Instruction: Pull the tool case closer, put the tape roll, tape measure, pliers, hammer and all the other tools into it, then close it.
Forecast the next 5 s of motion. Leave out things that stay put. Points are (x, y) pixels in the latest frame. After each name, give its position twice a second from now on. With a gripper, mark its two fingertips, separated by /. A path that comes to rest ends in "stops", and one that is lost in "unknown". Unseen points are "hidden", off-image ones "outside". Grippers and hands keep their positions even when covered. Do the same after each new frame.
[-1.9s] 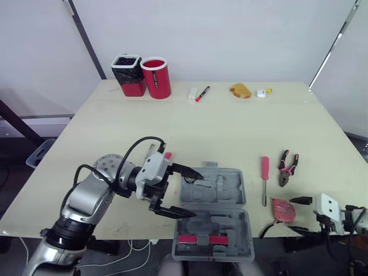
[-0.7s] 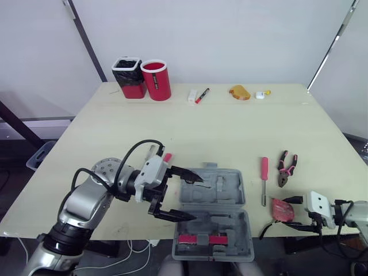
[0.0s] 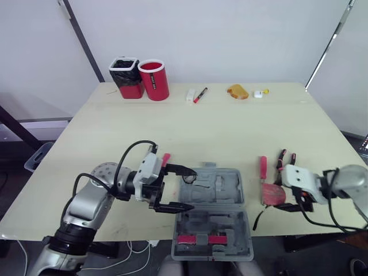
pink tape measure: (273, 194) (244, 178) (231, 180) stops
left gripper: (197, 174)/(194, 208) (182, 165)/(183, 194) (177, 166)/(179, 194) (178, 166)/(181, 194) (180, 164)/(183, 193) (181, 163)/(184, 192) (182, 162)/(184, 191) (182, 162)/(185, 190) (156, 163)/(165, 186) (125, 165)/(141, 180) (97, 192)/(117, 201)
right gripper: (274, 184)/(273, 206) (242, 172)/(242, 188) (229, 174)/(229, 188) (230, 171)/(231, 189) (231, 166)/(231, 177) (230, 166)/(229, 172) (229, 169)/(227, 176) (228, 173)/(225, 179) (260, 179)/(255, 184) (300, 185)/(292, 189) (331, 207)/(305, 212)

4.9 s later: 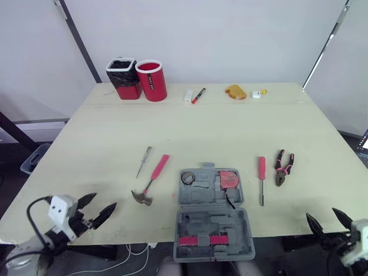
pink and black pliers: (286, 168) (286, 168) (286, 168) (286, 168) (285, 168) (282, 166) (285, 162) (273, 162) (229, 175) (209, 189) (205, 194)
left gripper: (97, 193)/(117, 203) (99, 185)/(120, 195) (155, 164)/(166, 185) (185, 158)/(189, 184) (192, 156)/(191, 186) (192, 156)/(191, 185) (191, 157)/(191, 186) (186, 159)/(185, 189) (174, 165)/(171, 195) (165, 172)/(160, 202) (160, 174)/(156, 205)
right gripper: (332, 208)/(306, 213) (327, 205)/(304, 210) (310, 172)/(285, 175) (289, 172)/(273, 171) (284, 174)/(277, 174) (285, 173)/(280, 174) (289, 169)/(285, 170) (282, 167)/(278, 170) (243, 174)/(242, 183) (222, 186)/(221, 195) (216, 191)/(215, 198)

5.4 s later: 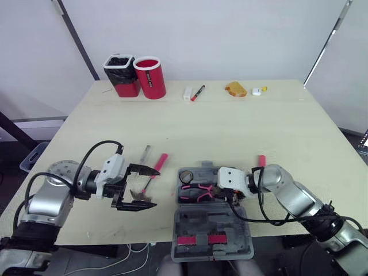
left gripper: (161, 174)/(157, 205) (162, 174)/(158, 204) (164, 174)/(160, 203) (165, 175)/(161, 204) (162, 177)/(162, 204) (149, 174)/(155, 196) (135, 171)/(149, 187) (110, 184)/(127, 197) (97, 197)/(114, 209) (139, 192)/(144, 211) (160, 209)/(160, 212)
right gripper: (215, 190)/(213, 197) (212, 181)/(213, 204) (206, 174)/(207, 194) (204, 185)/(204, 188) (209, 187)/(209, 190) (242, 188)/(241, 191) (275, 189)/(273, 191) (308, 206)/(295, 211) (326, 217)/(305, 226) (286, 191)/(275, 204) (253, 199)/(252, 201)

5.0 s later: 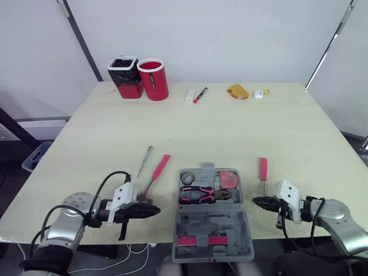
pink tape measure: (227, 179) (227, 179) (228, 179) (230, 178) (233, 177) (231, 167) (231, 164) (230, 161) (229, 161) (228, 159) (227, 158)
pink and black pliers: (204, 195) (204, 195) (205, 195) (206, 192) (208, 189) (208, 180) (208, 176) (207, 174) stops
grey tool case: (212, 214) (212, 214) (212, 214) (213, 212) (213, 209) (213, 198) (213, 194) (212, 191) (211, 190) stops
left gripper: (160, 209)/(160, 212) (169, 212)/(169, 214) (174, 212)/(174, 214) (179, 206)/(179, 208) (185, 199)/(185, 201) (186, 190)/(186, 191) (186, 186)/(186, 187) (186, 182)/(186, 184) stops
right gripper: (253, 199)/(252, 201) (243, 206)/(243, 208) (241, 205)/(241, 208) (241, 204)/(241, 206) (241, 203)/(241, 205) (239, 191)/(239, 193) (239, 188)/(239, 190) (238, 185)/(238, 187) (236, 184)/(236, 186) stops

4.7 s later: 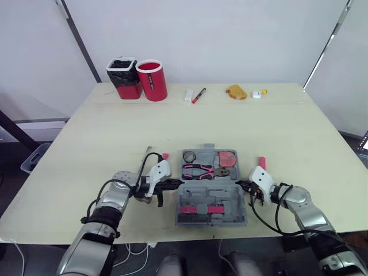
left gripper: (185, 182)/(185, 183) (184, 182)/(184, 183) (184, 182)/(184, 183) (184, 182)/(184, 183) (183, 182)/(183, 183) (183, 182)/(183, 183) (183, 182)/(183, 184) (181, 183)/(181, 184) (170, 180)/(170, 181) (139, 182)/(145, 187) (95, 202)/(114, 214)
right gripper: (235, 182)/(235, 183) (235, 181)/(235, 183) (234, 181)/(234, 183) (234, 181)/(234, 182) (234, 181)/(234, 182) (234, 180)/(234, 182) (233, 180)/(233, 182) (236, 181)/(236, 183) (250, 183)/(249, 185) (282, 190)/(276, 195) (326, 212)/(303, 223)

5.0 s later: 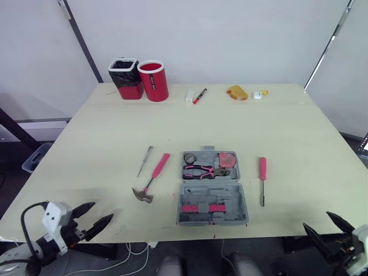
clear tester screwdriver: (145, 161) (145, 161) (145, 161) (145, 161) (145, 161) (145, 160) (135, 168) (117, 191) (112, 202) (117, 199) (118, 201)
left gripper: (95, 202)/(114, 214) (95, 199)/(114, 210) (111, 181)/(130, 190) (126, 165)/(146, 168) (138, 158)/(152, 159) (142, 158)/(147, 158) (133, 169)/(137, 169) (115, 192)/(119, 192) (110, 203)/(115, 203) (112, 190)/(122, 194) (104, 169)/(125, 181)
right gripper: (326, 212)/(303, 223) (327, 213)/(305, 225) (303, 199)/(286, 217) (276, 179)/(263, 203) (265, 165)/(251, 189) (264, 163)/(250, 187) (258, 167)/(247, 193) (249, 173)/(243, 204) (242, 174)/(239, 207) stops

